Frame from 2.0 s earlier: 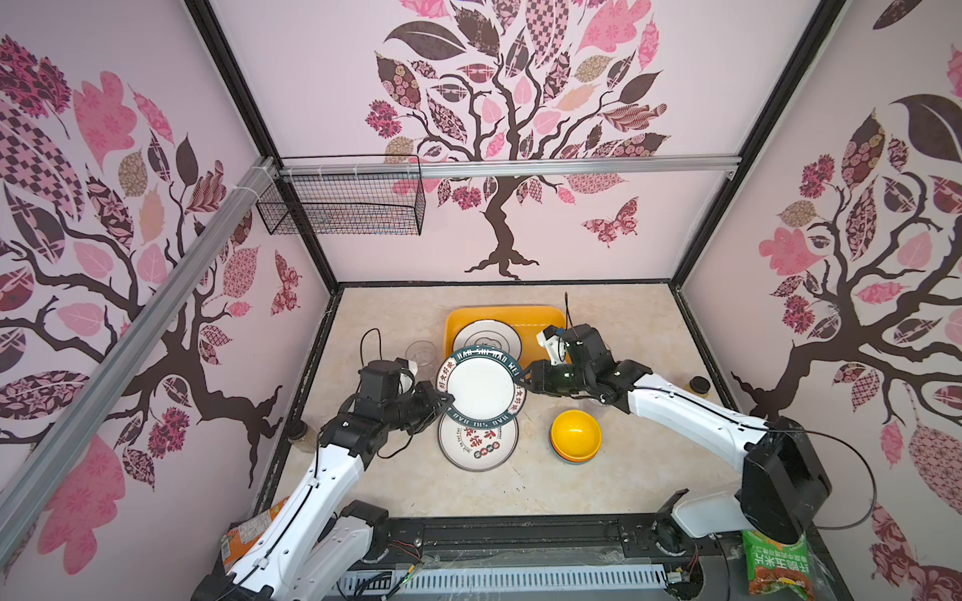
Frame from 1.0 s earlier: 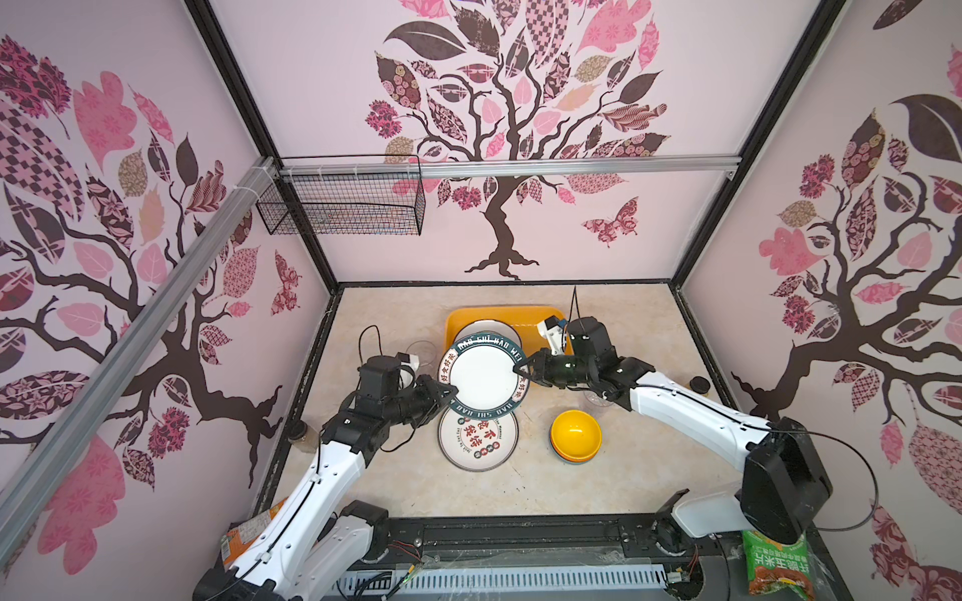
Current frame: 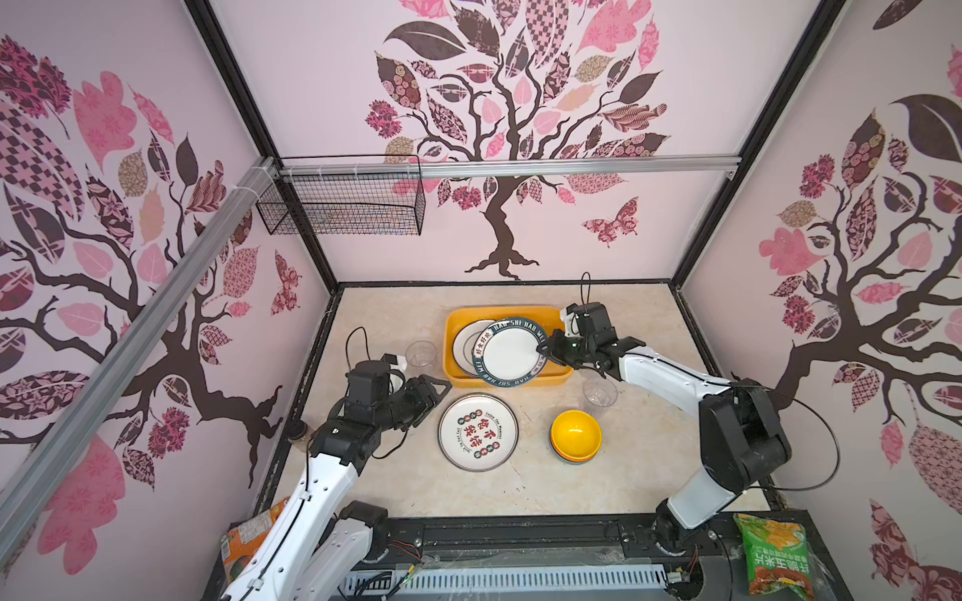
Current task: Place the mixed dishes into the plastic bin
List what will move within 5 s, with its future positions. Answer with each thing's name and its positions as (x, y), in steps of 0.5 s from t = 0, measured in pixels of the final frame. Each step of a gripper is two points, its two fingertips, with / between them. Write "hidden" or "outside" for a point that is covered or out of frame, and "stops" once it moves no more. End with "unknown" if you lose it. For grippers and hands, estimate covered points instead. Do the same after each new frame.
white plate with dark green lettered rim: (511, 352) (504, 344) (498, 340) (496, 340) (495, 340) (494, 341) (494, 343) (492, 345) stops
robot's left gripper: (438, 399)/(451, 386) (437, 403)/(450, 389) (437, 406)/(450, 392) (437, 408)/(450, 394) (437, 410)/(450, 396) (437, 411)/(449, 396) (437, 412)/(449, 397) (437, 412)/(449, 397) (435, 413)/(448, 398) (429, 428)/(444, 414) (429, 436)/(446, 422)
robot's right gripper: (537, 349)/(538, 350) (529, 342)/(530, 343) (523, 336)/(525, 337) (521, 336)/(522, 337) (520, 337)/(521, 338) (519, 339)/(521, 340) (517, 339)/(521, 341) (521, 340)/(527, 343) (519, 341)/(524, 344) (526, 349)/(533, 352) (531, 361)/(539, 364)

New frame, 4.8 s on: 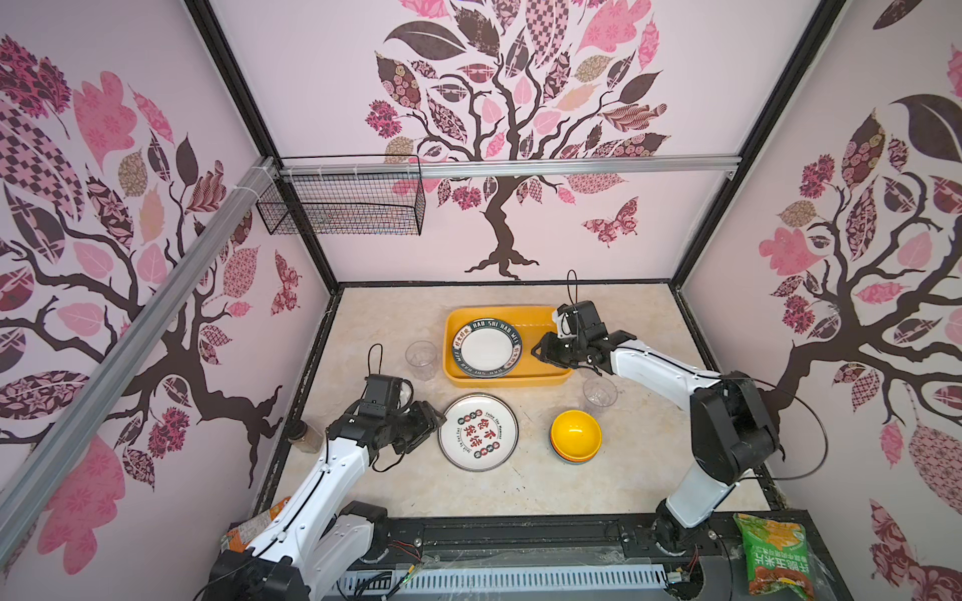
white plate with red characters: (478, 431) (478, 431) (478, 431) (480, 430) (483, 427) (482, 426) (481, 422) (484, 408) (487, 393) (492, 379) (501, 353)
robot's left gripper: (429, 434)/(445, 419) (430, 444)/(447, 429) (438, 450)/(452, 437) (447, 443)/(454, 436) (448, 441)/(451, 437) (450, 437)/(451, 436) (447, 438)/(449, 437) (451, 423)/(452, 421) (455, 408)/(456, 407) (454, 402)/(456, 399) (445, 401)/(454, 391)
robot's right gripper: (531, 352)/(540, 356) (521, 389)/(531, 391) (520, 402)/(530, 404) (519, 400)/(529, 401) (520, 398)/(530, 399) (521, 397)/(531, 399) (521, 396)/(532, 398) (521, 386)/(531, 388) (517, 383)/(524, 384) (518, 371)/(519, 371) (536, 348)/(537, 348)

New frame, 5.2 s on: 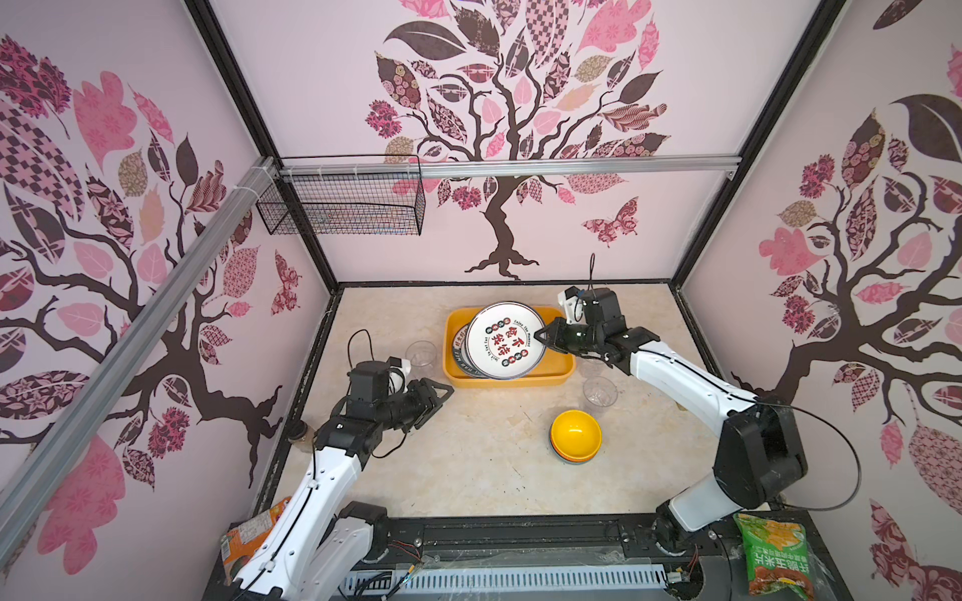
robot's right gripper: (535, 335)/(536, 336) (527, 333)/(529, 334) (523, 334)/(524, 335) (520, 337)/(522, 337) (519, 335)/(520, 336) (517, 336)/(519, 336) (517, 338)/(519, 338) (518, 334)/(523, 336) (518, 336)/(523, 339) (519, 339)/(526, 341) (537, 346)/(551, 349)

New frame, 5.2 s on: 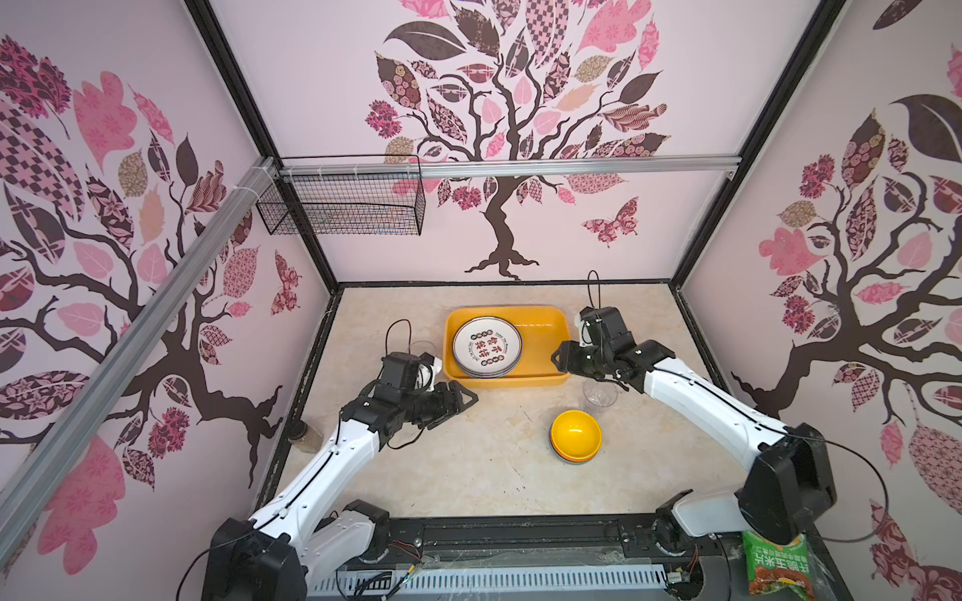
yellow bowl: (576, 434) (576, 434) (576, 434) (576, 434) (576, 430) (576, 418) (566, 392) (551, 363) (545, 340) (544, 325) (541, 324)
robot's left gripper: (458, 411)/(477, 399) (487, 409)/(511, 408) (501, 419)/(526, 424) (501, 417)/(525, 422) (500, 418)/(524, 422) (494, 413)/(519, 417) (469, 399)/(496, 399) (460, 394)/(487, 392) (458, 394)/(486, 392) (459, 397)/(487, 394) (459, 403)/(487, 399)
robot's right gripper: (552, 358)/(569, 362) (590, 397)/(608, 401) (599, 434)/(614, 438) (595, 433)/(603, 435) (597, 435)/(599, 435) (599, 425)/(601, 425) (584, 396)/(586, 396) (568, 367)/(570, 367) (564, 344)/(566, 344) (563, 330)/(565, 330) (560, 327)/(562, 328)

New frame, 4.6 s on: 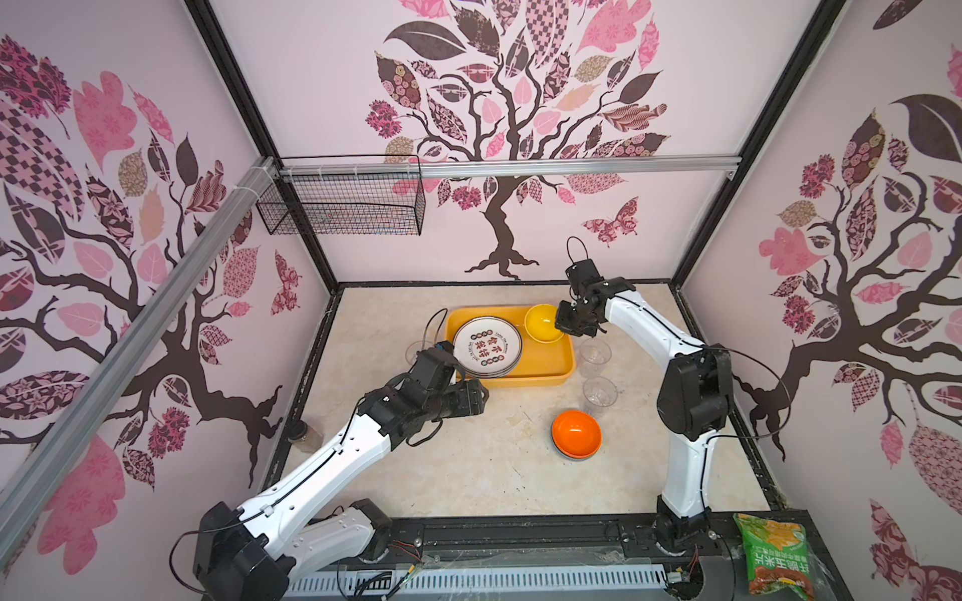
robot's left gripper: (459, 398)/(487, 394) (459, 404)/(487, 400) (459, 405)/(487, 400) (460, 405)/(487, 400) (459, 406)/(487, 401) (458, 406)/(486, 401) (457, 404)/(485, 399) (473, 400)/(500, 396) (492, 403)/(516, 404) (502, 417)/(526, 421) (501, 417)/(525, 421)
robot's right gripper: (563, 329)/(565, 330) (559, 329)/(561, 329) (556, 330)/(558, 331) (556, 334)/(557, 334) (555, 332)/(559, 335) (554, 332)/(562, 335) (563, 330)/(573, 334) (570, 351)/(584, 355) (590, 394)/(605, 398) (595, 430)/(611, 434) (595, 441)/(608, 444)

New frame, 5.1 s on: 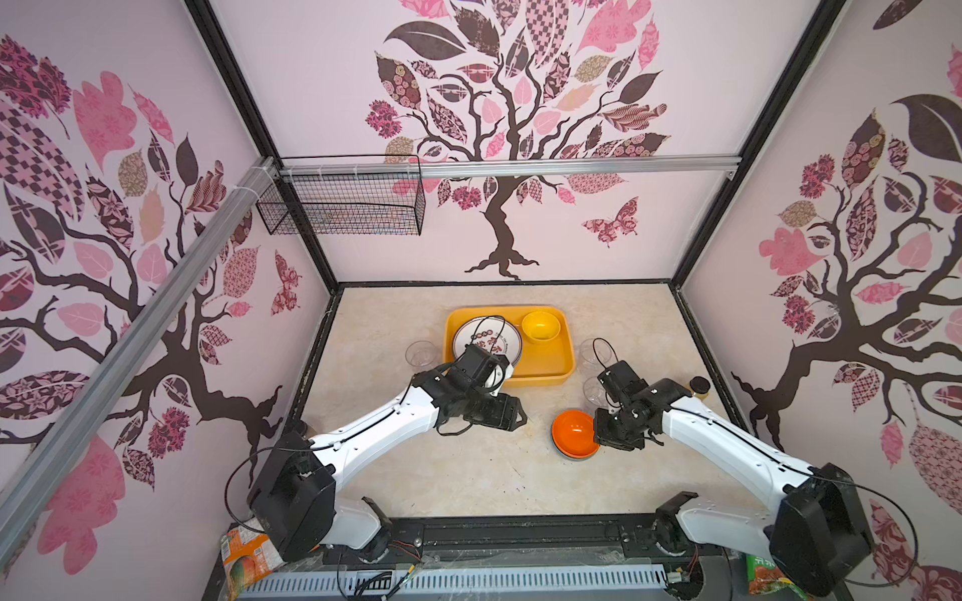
orange bowl: (576, 433) (575, 433) (574, 434) (573, 430) (566, 408) (557, 376) (552, 344) (546, 320) stops
robot's left gripper: (501, 417)/(525, 421) (501, 416)/(525, 420) (501, 416)/(525, 420) (500, 415)/(523, 419) (481, 407)/(504, 407) (467, 397)/(492, 395) (462, 398)/(488, 393) stops
robot's right gripper: (594, 440)/(606, 444) (591, 441)/(599, 443) (593, 442)/(596, 443) (595, 437)/(597, 437) (590, 413)/(591, 413) (575, 379)/(576, 379) (572, 350)/(573, 350) (565, 326)/(566, 326) (563, 323)/(564, 323) (559, 325)/(560, 325) (558, 329)/(559, 330)

